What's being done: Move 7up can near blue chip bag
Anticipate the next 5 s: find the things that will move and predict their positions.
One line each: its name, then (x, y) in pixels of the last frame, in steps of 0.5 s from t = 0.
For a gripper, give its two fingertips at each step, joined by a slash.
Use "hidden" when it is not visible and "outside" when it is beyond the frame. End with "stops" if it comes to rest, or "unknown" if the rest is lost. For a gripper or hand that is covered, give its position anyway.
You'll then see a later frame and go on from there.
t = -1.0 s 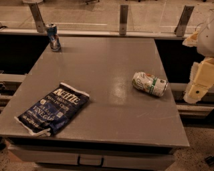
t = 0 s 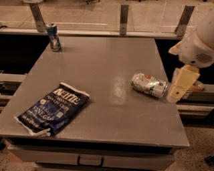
7up can: (149, 85) (149, 85) (149, 85) (150, 82) (147, 79) (143, 75) (125, 80) (105, 88) (93, 95) (92, 98) (95, 106)
blue chip bag: (53, 110) (53, 110) (53, 110) (53, 110) (53, 110) (53, 110) (53, 110) (52, 110) (50, 110) stops
robot gripper: (171, 100)/(170, 51) (158, 99)/(160, 59) (149, 100)/(153, 69) (149, 91)/(151, 72) (147, 86)/(148, 71) (143, 83)/(144, 67) (127, 88)/(126, 71) (107, 96)/(106, 79) (96, 103)/(93, 85) (95, 107)/(92, 87) (99, 113)/(93, 78)

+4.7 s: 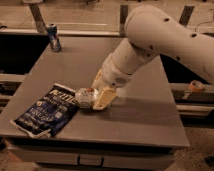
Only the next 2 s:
7up can: (93, 99) (95, 109) (97, 112) (97, 111) (98, 111)
robot gripper: (96, 108)/(92, 87) (101, 116)/(94, 74) (107, 113)/(100, 65) (112, 104)/(109, 57) (118, 96)/(117, 50)

